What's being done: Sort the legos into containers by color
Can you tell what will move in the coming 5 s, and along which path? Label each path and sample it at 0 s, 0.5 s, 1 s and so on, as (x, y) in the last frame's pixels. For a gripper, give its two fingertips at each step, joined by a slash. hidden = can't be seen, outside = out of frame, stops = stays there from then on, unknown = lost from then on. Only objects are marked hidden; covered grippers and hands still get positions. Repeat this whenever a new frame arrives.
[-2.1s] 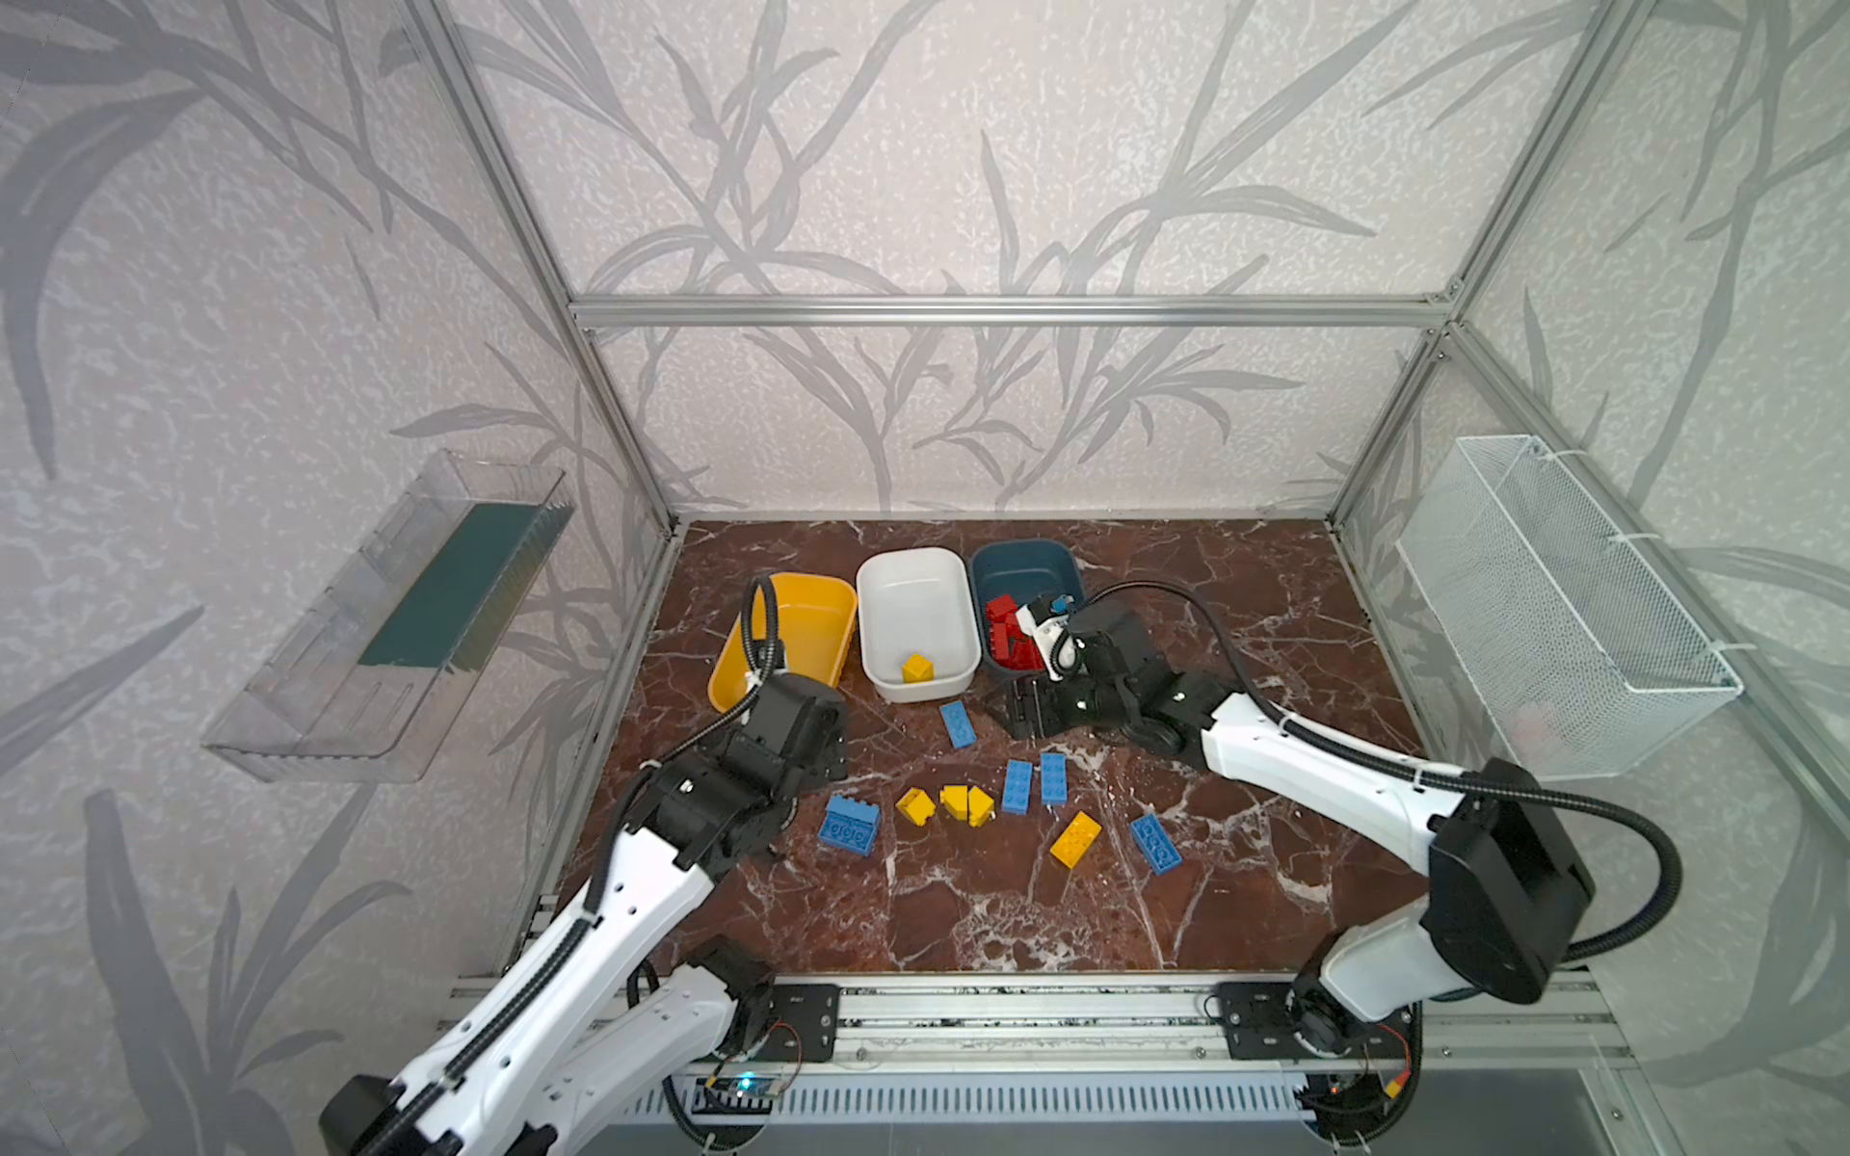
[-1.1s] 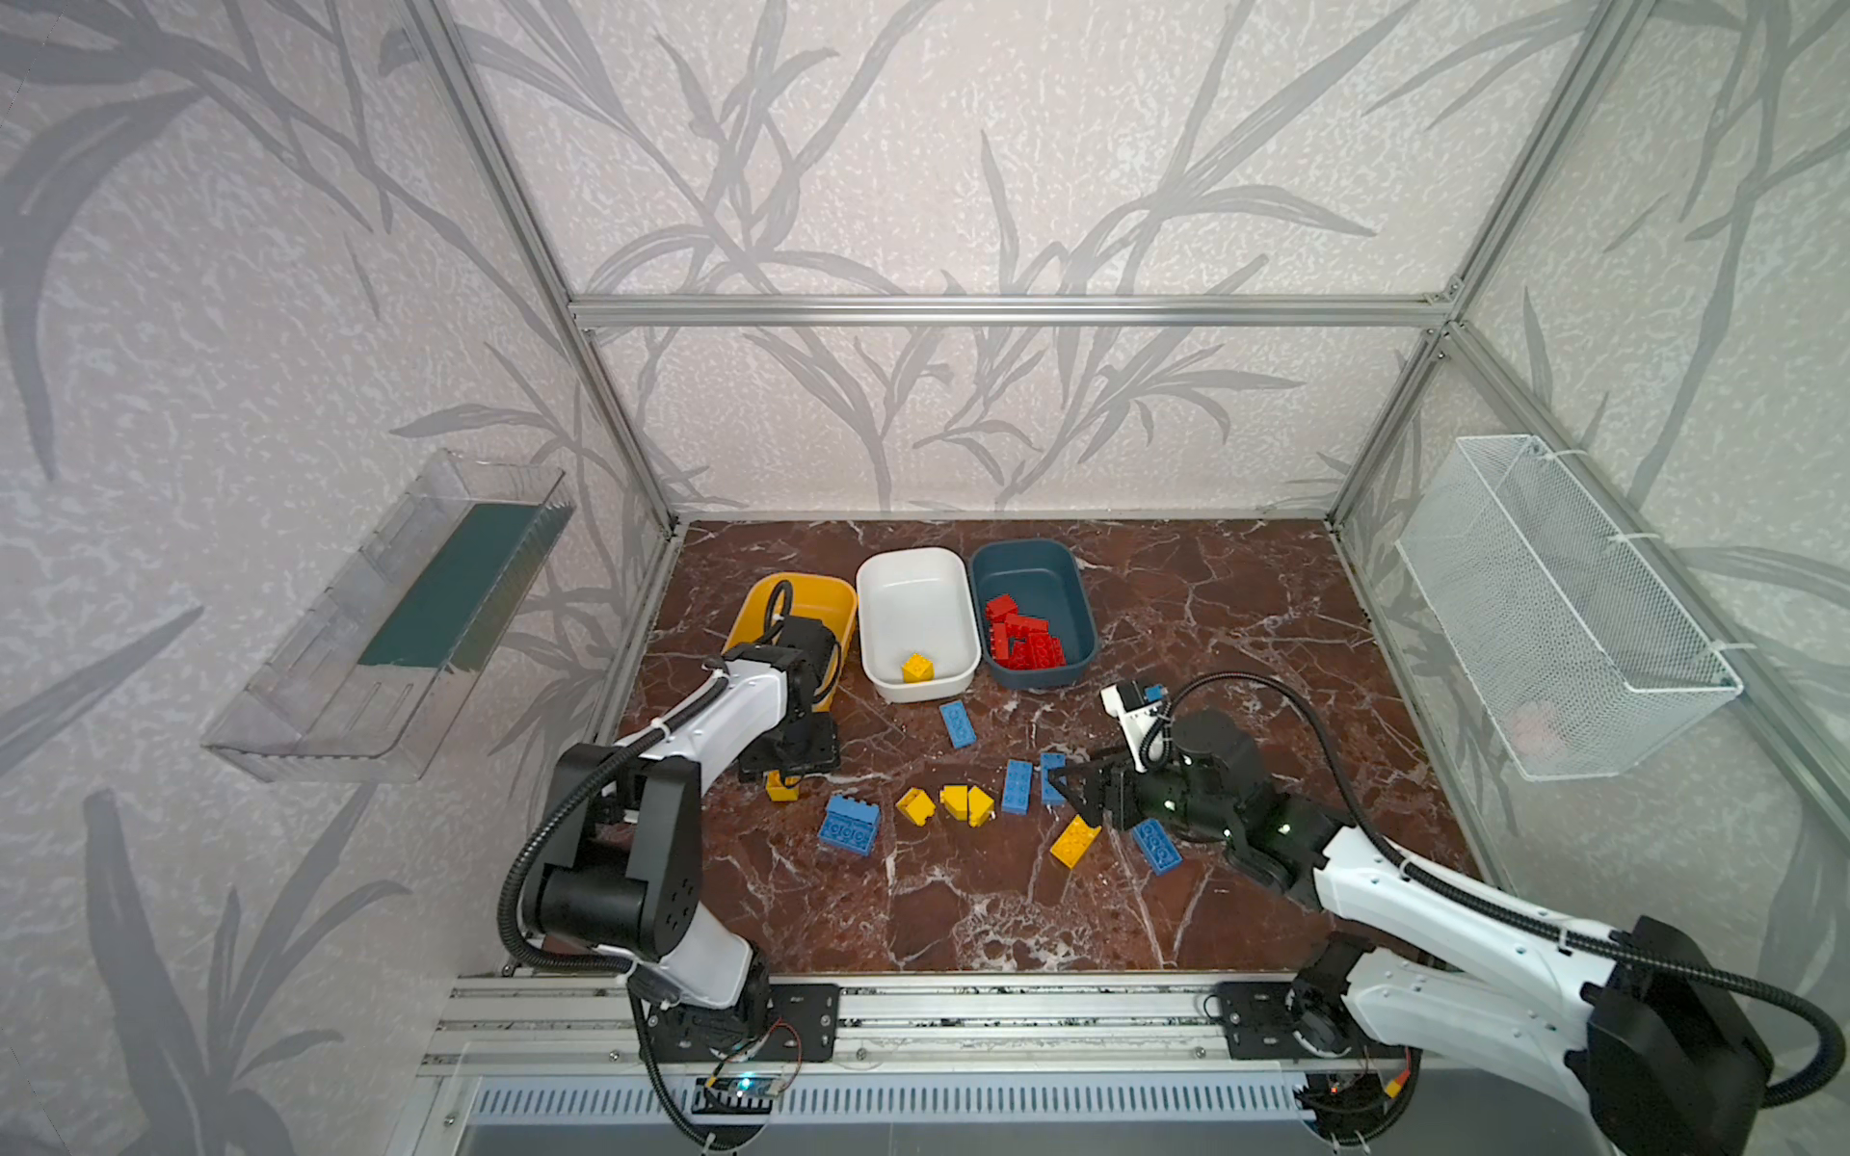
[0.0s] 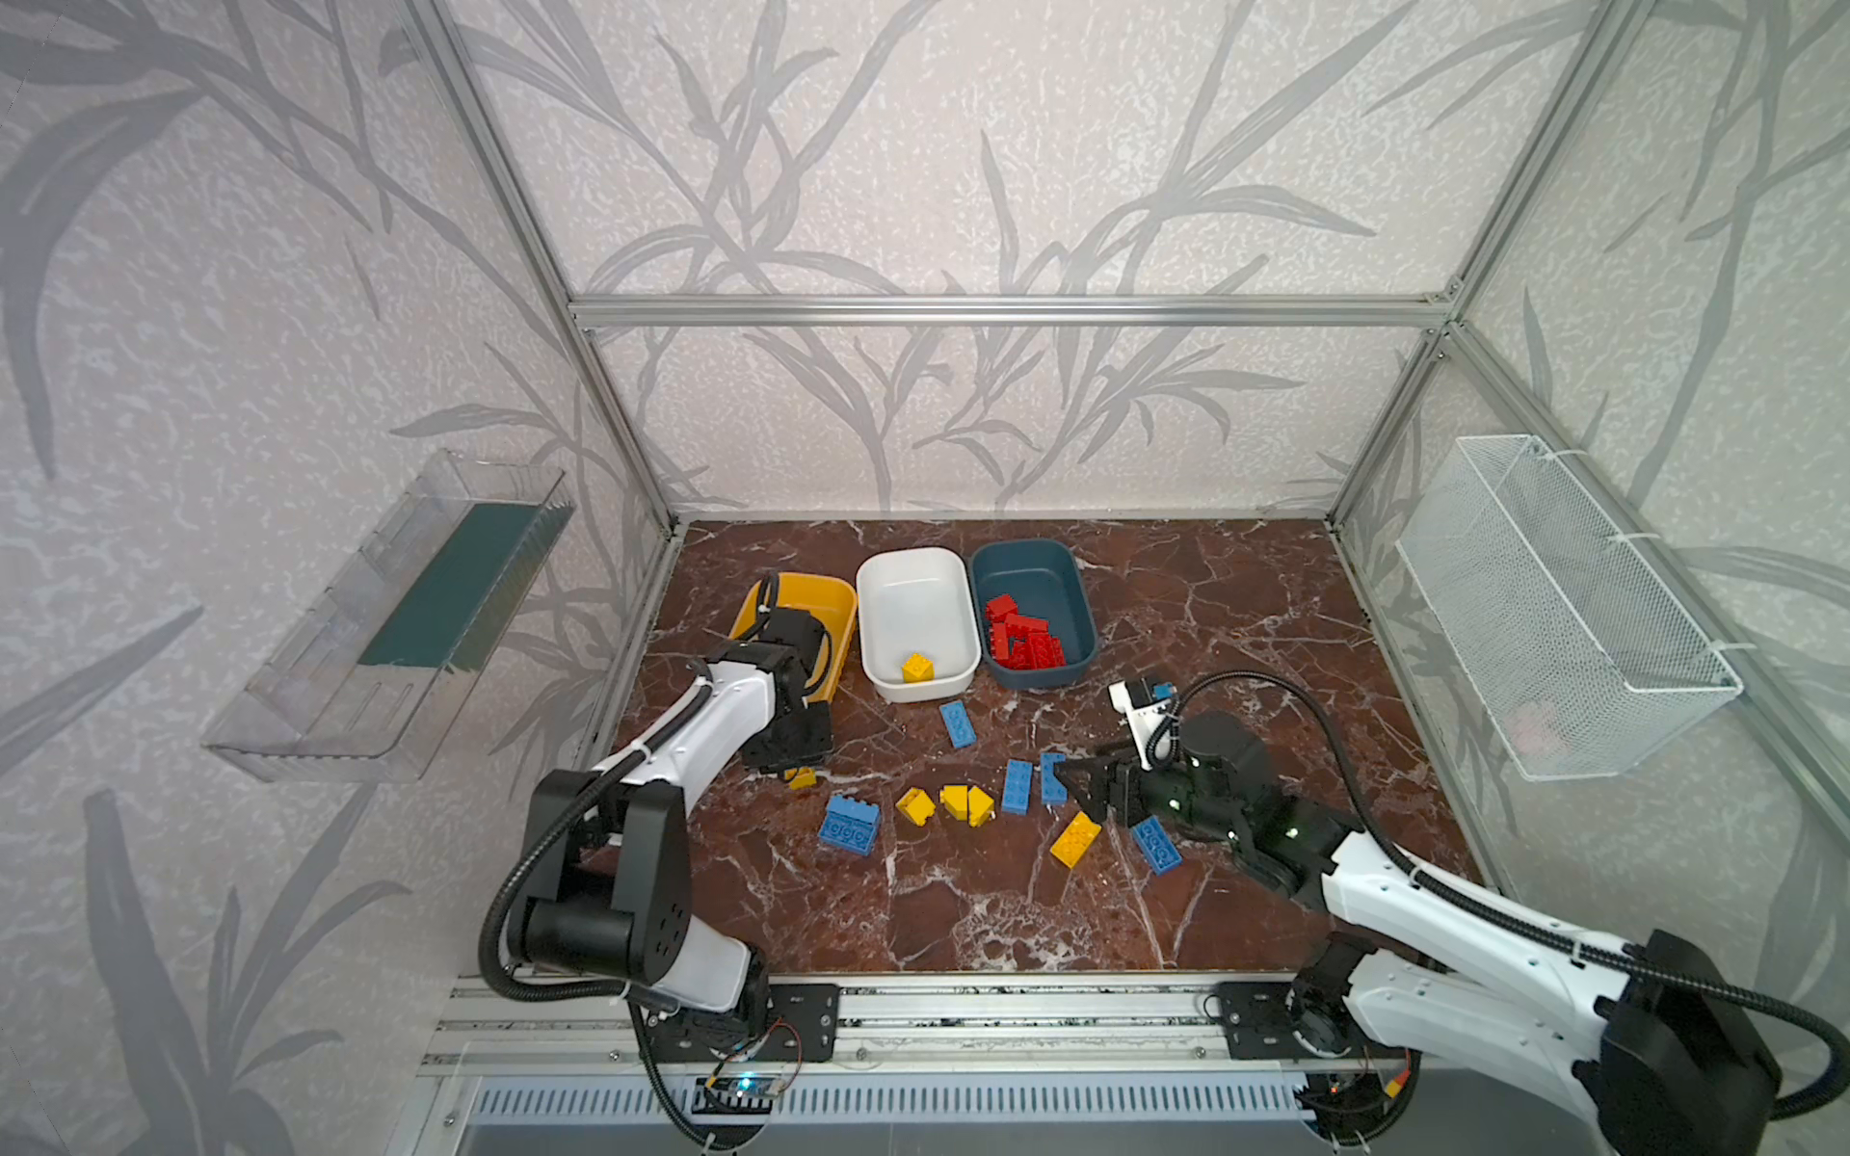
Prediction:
small yellow lego brick: (801, 775) (818, 694) (863, 670) (890, 656) hidden (914, 642) stops
long yellow lego brick: (1075, 838) (1075, 838) (1075, 838) (1075, 838) (1075, 838) (1075, 839) (1071, 845) (1056, 837) (1015, 774) (975, 711) (934, 655)
robot's left gripper: (789, 764)/(811, 760) (834, 673)/(856, 669) (883, 629)/(904, 626) (876, 619)/(918, 614) (872, 624)/(927, 620) (821, 700)/(880, 698) (818, 711)/(877, 711) (815, 714)/(874, 715) (813, 716)/(872, 717) (780, 710)/(862, 708) (773, 713)/(856, 707)
robot's right gripper: (1055, 769)/(1095, 752) (1058, 767)/(1099, 751) (1066, 763)/(1109, 751) (1074, 775)/(1122, 765) (1076, 824)/(1130, 801) (1063, 846)/(1124, 836) (1039, 831)/(1091, 830) (1029, 837)/(1063, 832) (1031, 830)/(1054, 825) (967, 708)/(990, 701) (906, 632)/(926, 627)

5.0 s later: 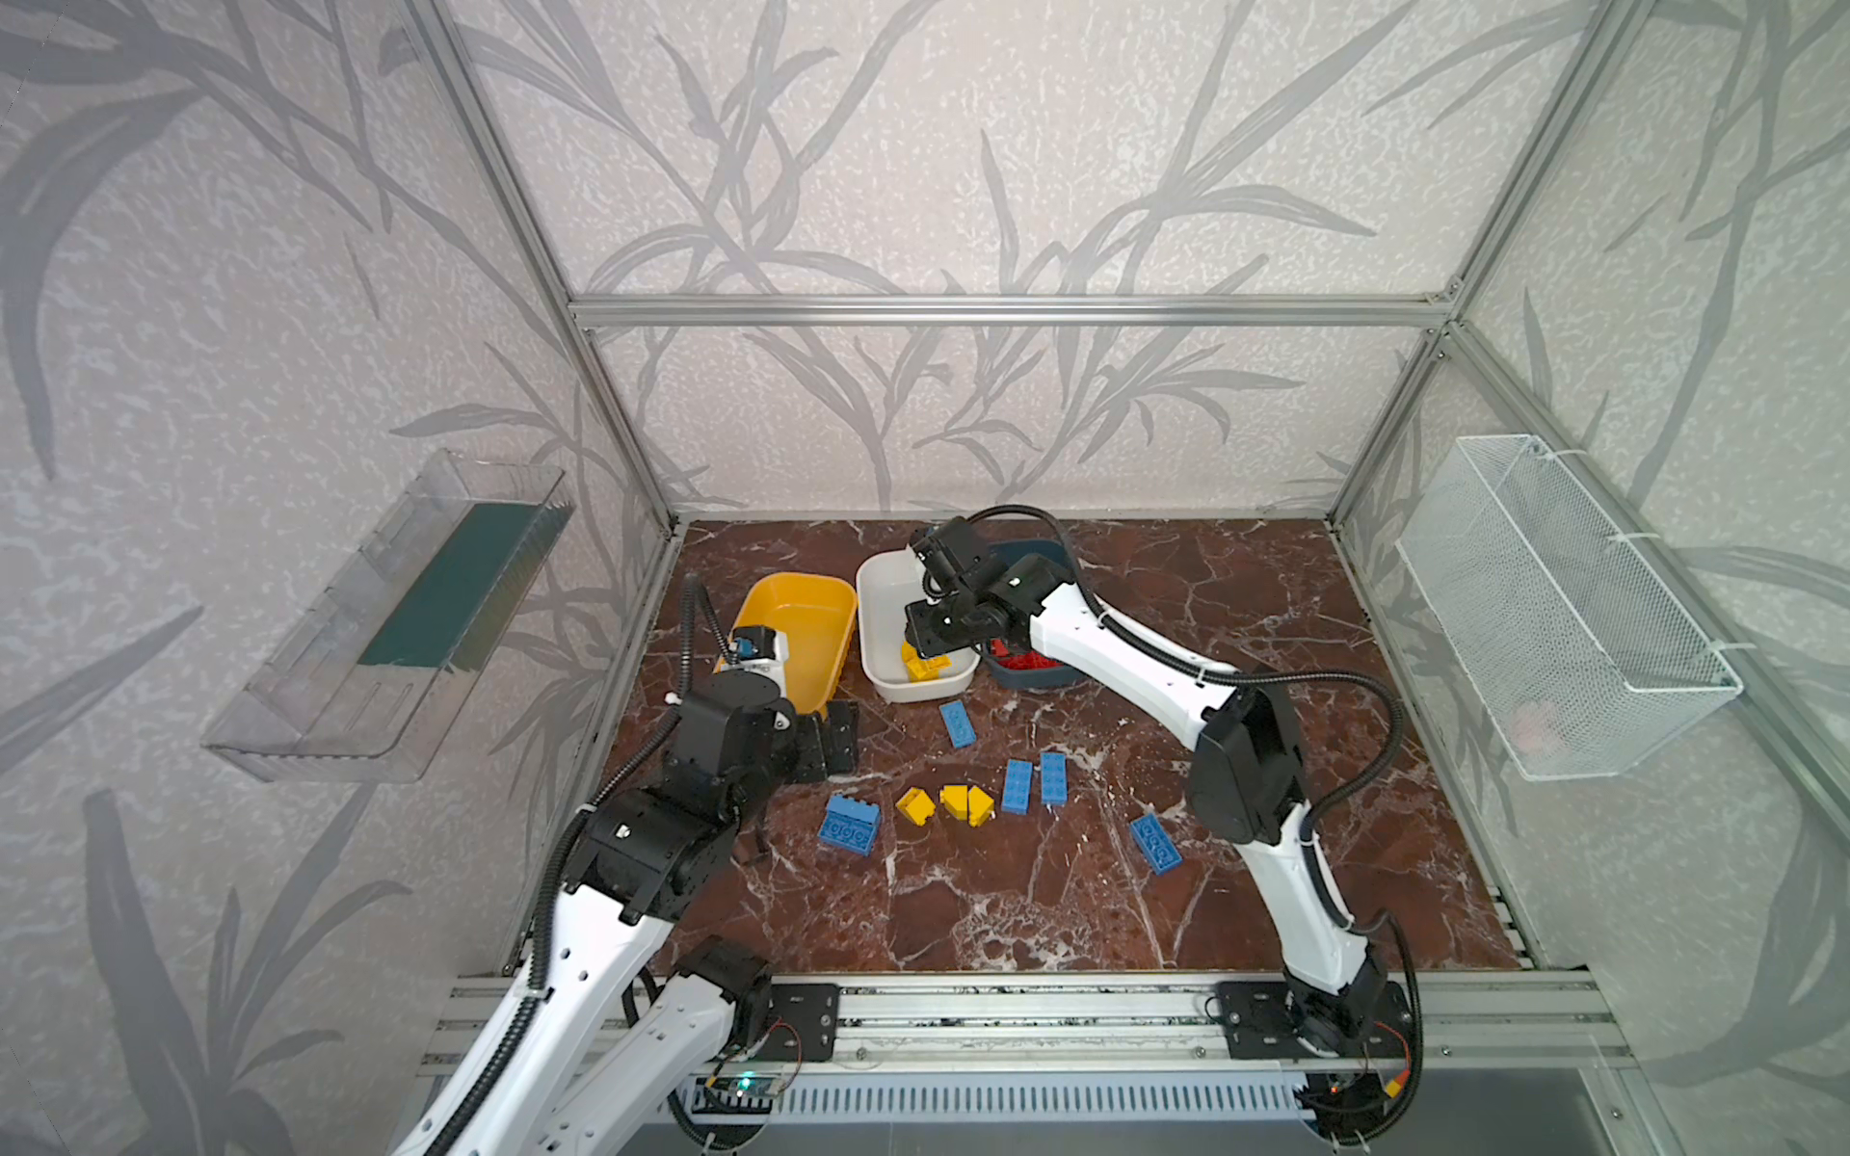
small yellow lego brick: (916, 806) (916, 806) (916, 806) (916, 806) (919, 806) (925, 809) (925, 815) (931, 763) (914, 679) (894, 671) (896, 670)
robot's left gripper: (773, 712)/(855, 706) (784, 715)/(865, 710) (818, 732)/(895, 726) (866, 774)/(929, 761) (881, 796)/(938, 772) (901, 802)/(948, 783) (909, 803)/(929, 794) (909, 749)/(931, 742) (898, 664)/(919, 657) (886, 638)/(928, 628) (856, 606)/(917, 589)
robot's right gripper: (908, 635)/(929, 630) (898, 624)/(937, 615) (955, 650)/(998, 638) (1071, 742)/(1115, 731) (1095, 751)/(1139, 742) (1100, 749)/(1143, 741) (1104, 749)/(1147, 742) (1104, 748)/(1148, 741) (1106, 749)/(1149, 742) (1101, 753)/(1147, 744) (1040, 769)/(1084, 748)

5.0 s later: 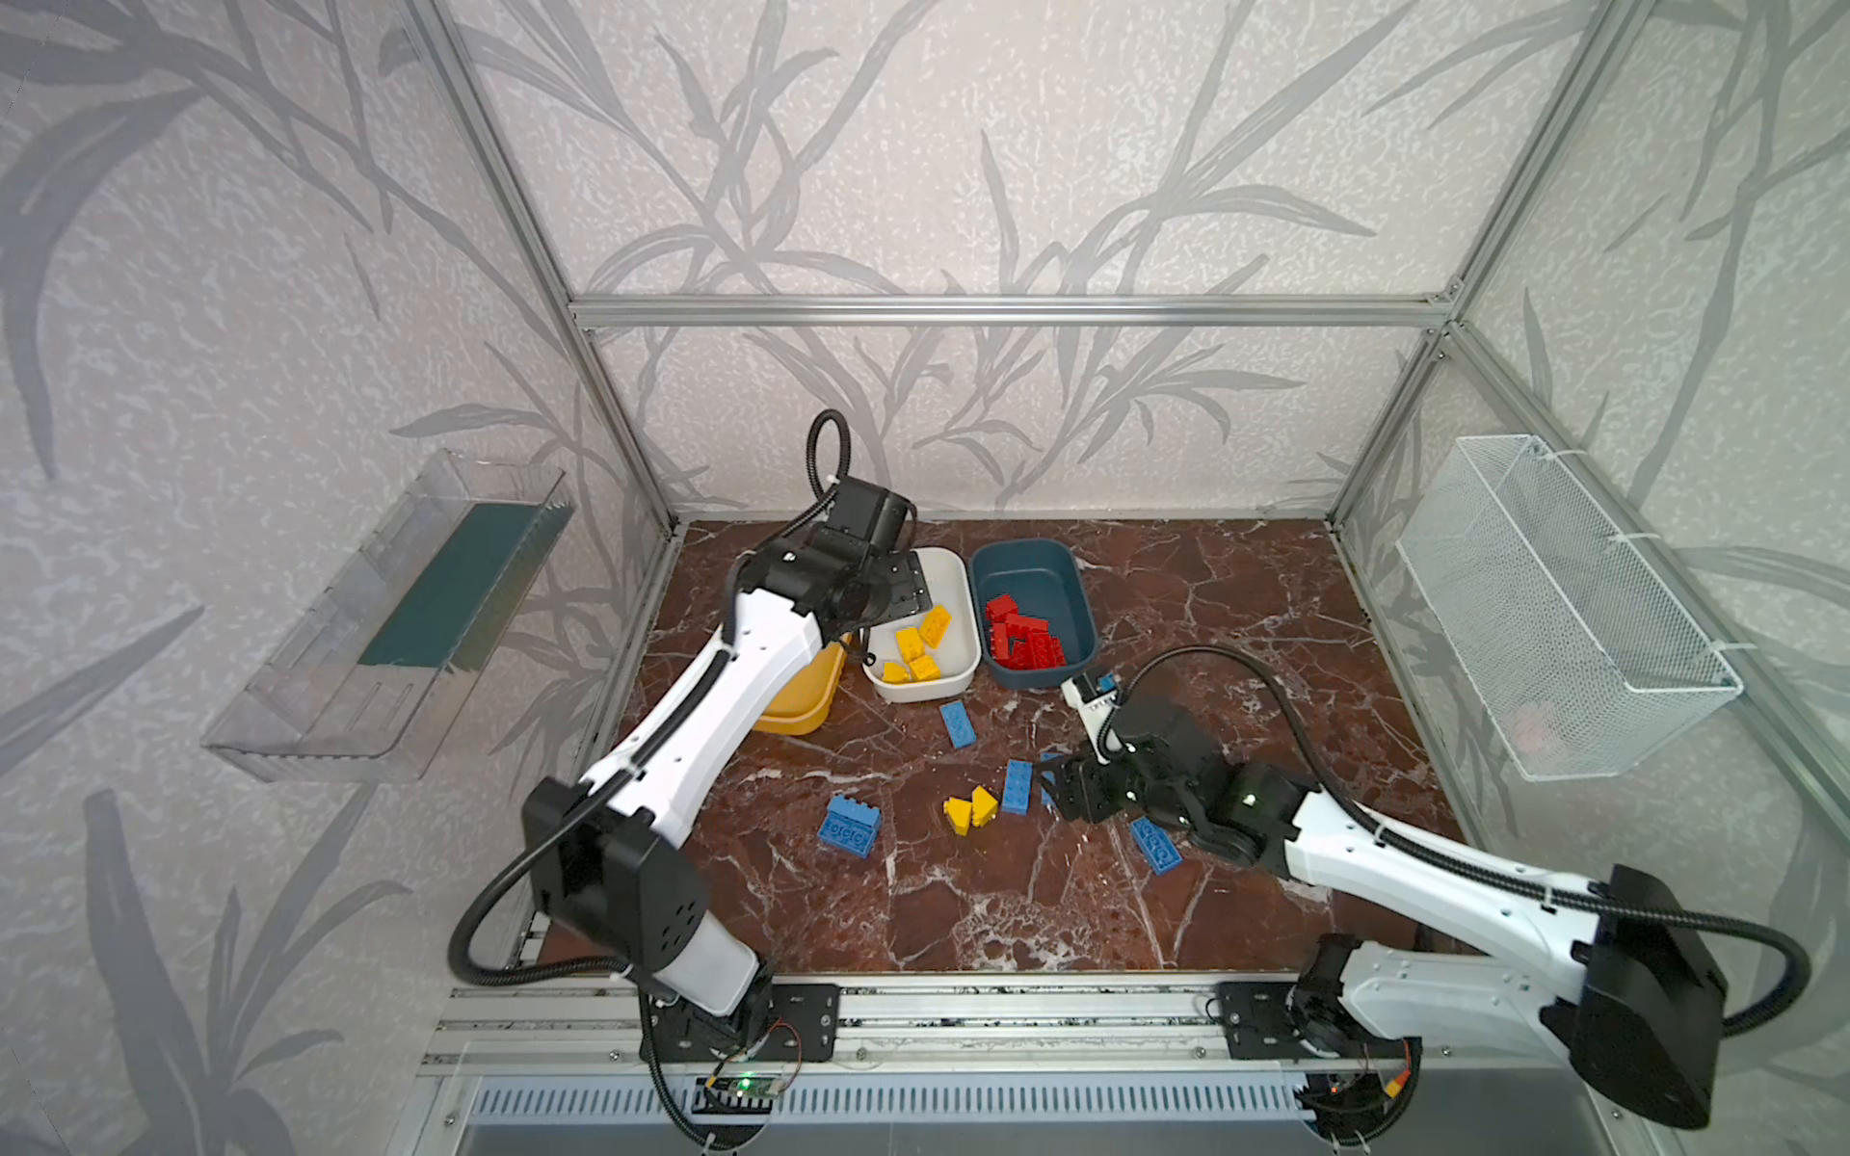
small yellow lego brick: (983, 806) (983, 806) hidden hidden hidden hidden hidden (899, 647) stops
robot's left gripper: (852, 605)/(914, 587) (812, 663)/(879, 649) (801, 713)/(868, 704) (806, 713)/(872, 707) (805, 713)/(872, 707) (790, 712)/(870, 705) (775, 722)/(855, 714) (772, 731)/(853, 726) (778, 734)/(858, 730) (814, 740)/(893, 741) (843, 762)/(922, 754)
robot's right gripper: (1033, 773)/(1077, 750) (989, 814)/(1027, 783) (975, 830)/(1007, 800) (960, 827)/(991, 796) (975, 826)/(993, 809) (971, 807)/(989, 790) (925, 707)/(945, 690) (909, 635)/(932, 624) (903, 642)/(942, 623) (991, 672)/(1040, 649) (1075, 734)/(1129, 719)

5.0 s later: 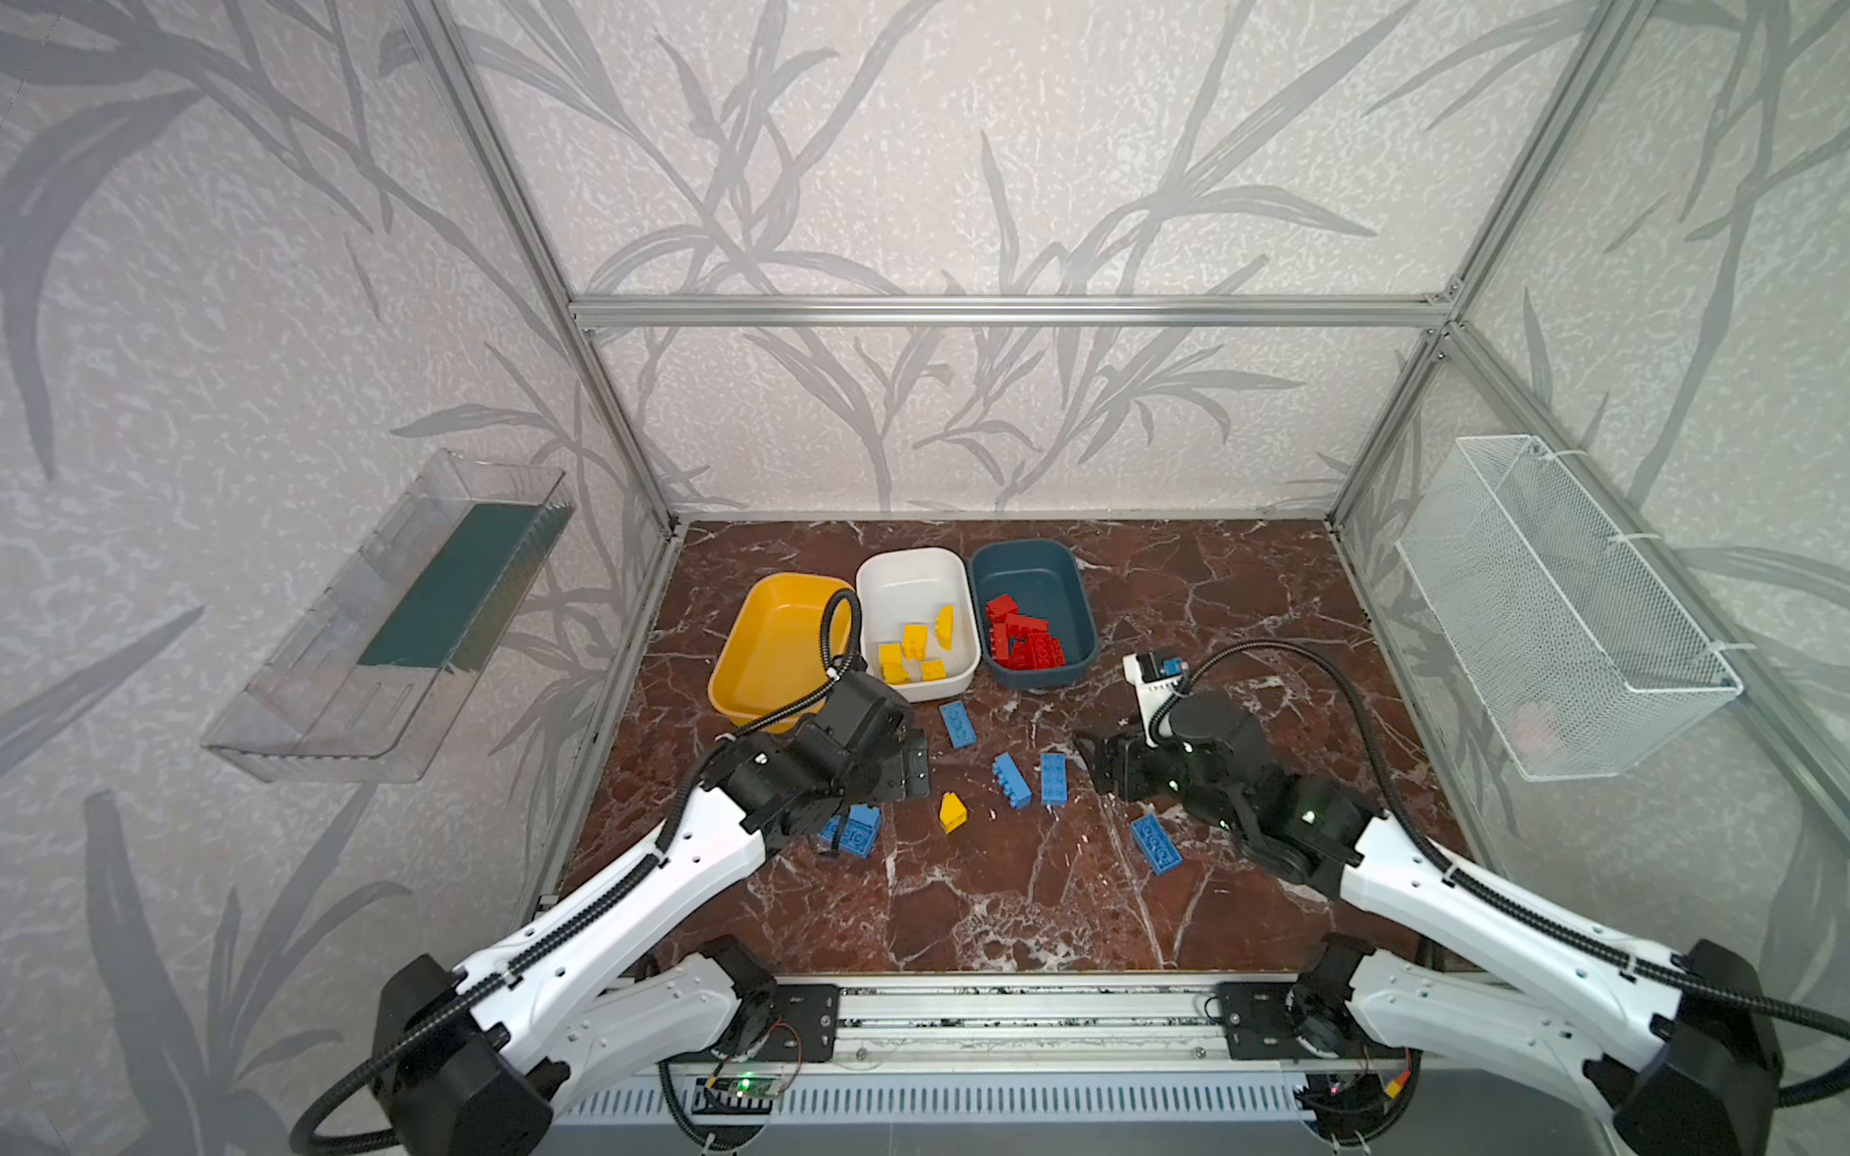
small yellow lego brick: (951, 812) (951, 812) (951, 812) hidden hidden hidden hidden (937, 643) (945, 645) stops
robot's left gripper: (843, 762)/(922, 754) (878, 795)/(950, 788) (917, 793)/(974, 787) (919, 805)/(959, 801) (921, 811)/(946, 808) (926, 790)/(950, 788) (920, 670)/(942, 666) (913, 624)/(934, 620) (899, 621)/(937, 616) (869, 601)/(924, 590) (828, 652)/(895, 639)
robot's right gripper: (1075, 734)/(1129, 719) (1094, 759)/(1146, 752) (1104, 760)/(1155, 756) (1107, 758)/(1158, 756) (1108, 756)/(1159, 755) (1109, 756)/(1159, 755) (1111, 756)/(1161, 755) (1111, 758)/(1161, 757) (1110, 760)/(1160, 759) (1091, 747)/(1142, 744) (1064, 769)/(1117, 762)

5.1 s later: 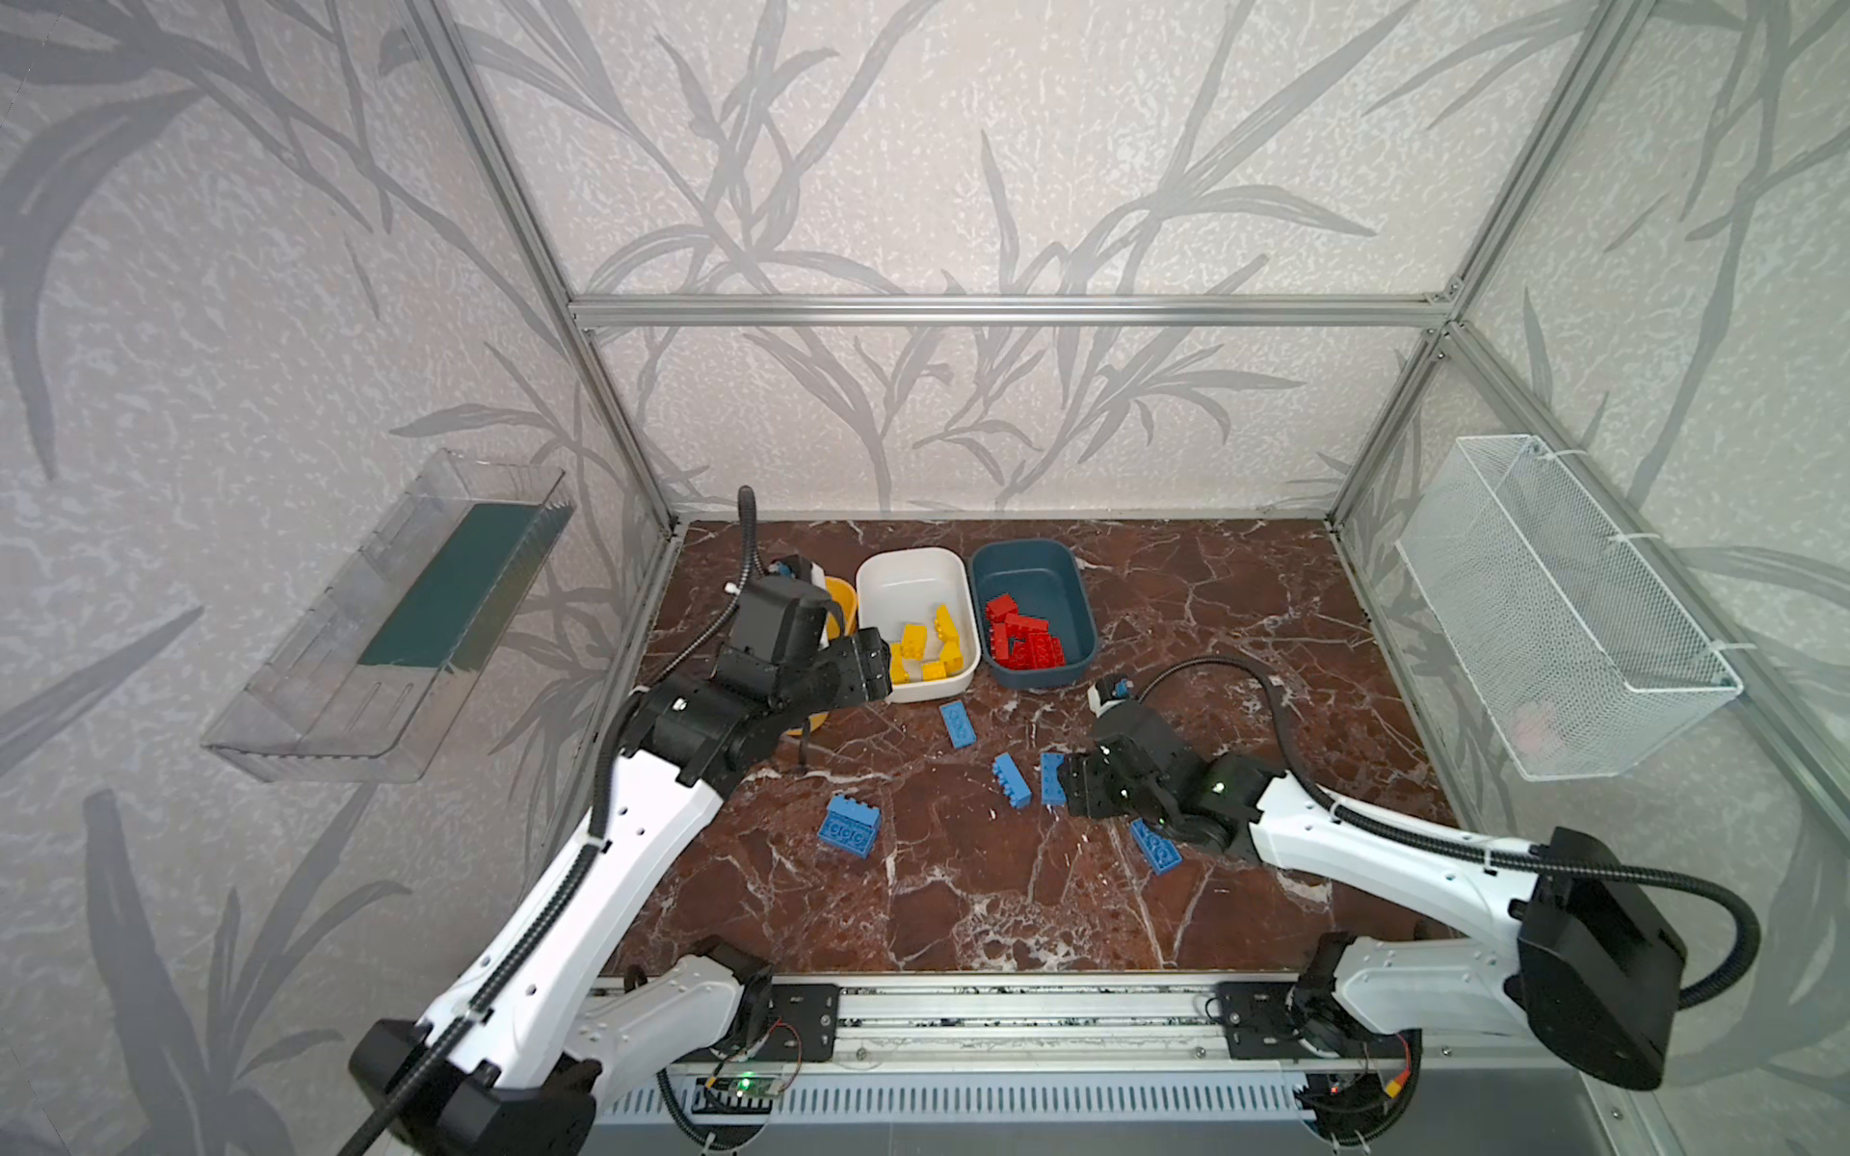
blue lego brick: (1052, 777) hidden hidden hidden hidden hidden hidden hidden (763, 682) stops
robot's left gripper: (819, 664)/(887, 651) (792, 721)/(861, 713) (787, 718)/(857, 712) (786, 719)/(856, 712) (748, 720)/(822, 709) (708, 722)/(784, 703) (703, 722)/(781, 702) (704, 721)/(782, 701) (703, 727)/(781, 701) (768, 808)/(819, 784) (796, 837)/(835, 817)
robot's right gripper: (1059, 774)/(1111, 767) (1035, 780)/(1087, 774) (1037, 796)/(1076, 793) (1039, 796)/(1061, 794) (996, 764)/(1018, 755) (868, 735)/(887, 725) (762, 693)/(781, 685) (763, 712)/(798, 698) (793, 690)/(829, 674) (955, 692)/(991, 679) (1058, 749)/(1095, 740)

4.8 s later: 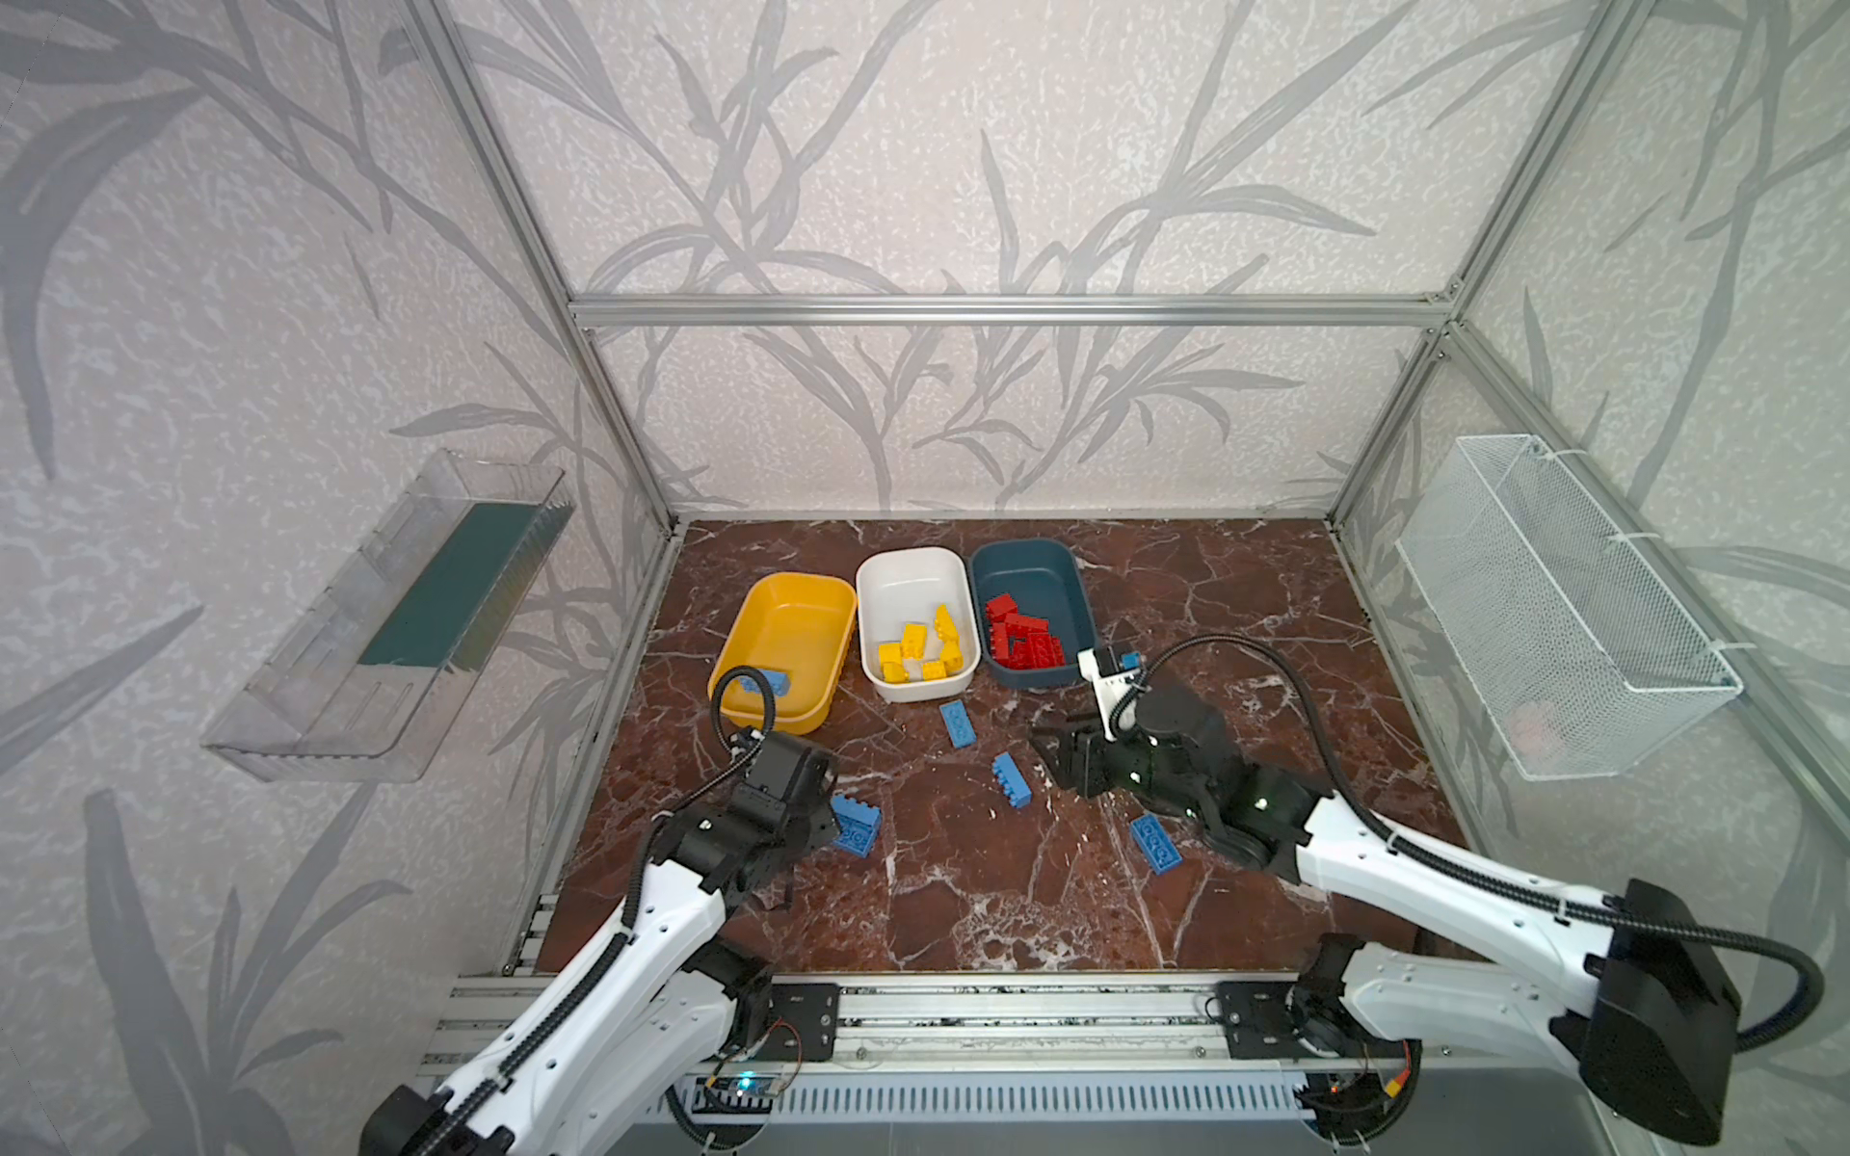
blue lego brick: (844, 832) (847, 835) (852, 838) (855, 836) (858, 799) (848, 725) (815, 671) (800, 680) (801, 693) (804, 696) hidden
blue lego brick: (853, 812) (856, 812) (860, 798) hidden (867, 777) stops
robot's left gripper: (785, 832)/(824, 810) (806, 838)/(845, 817) (820, 837)/(864, 816) (839, 828)/(861, 819) (844, 774)/(866, 766) (830, 702)/(854, 695) (796, 654)/(817, 647) (776, 671)/(797, 663) (761, 652)/(805, 633) (752, 655)/(820, 618) (756, 725)/(827, 694)
robot's right gripper: (1031, 732)/(1067, 721) (1077, 753)/(1115, 748) (1079, 746)/(1116, 742) (1080, 747)/(1117, 744) (1078, 751)/(1114, 748) (1079, 752)/(1114, 749) (1078, 753)/(1112, 750) (1077, 753)/(1111, 752) (1059, 761)/(1098, 755) (1012, 784)/(1058, 763) (1005, 796)/(1042, 778)

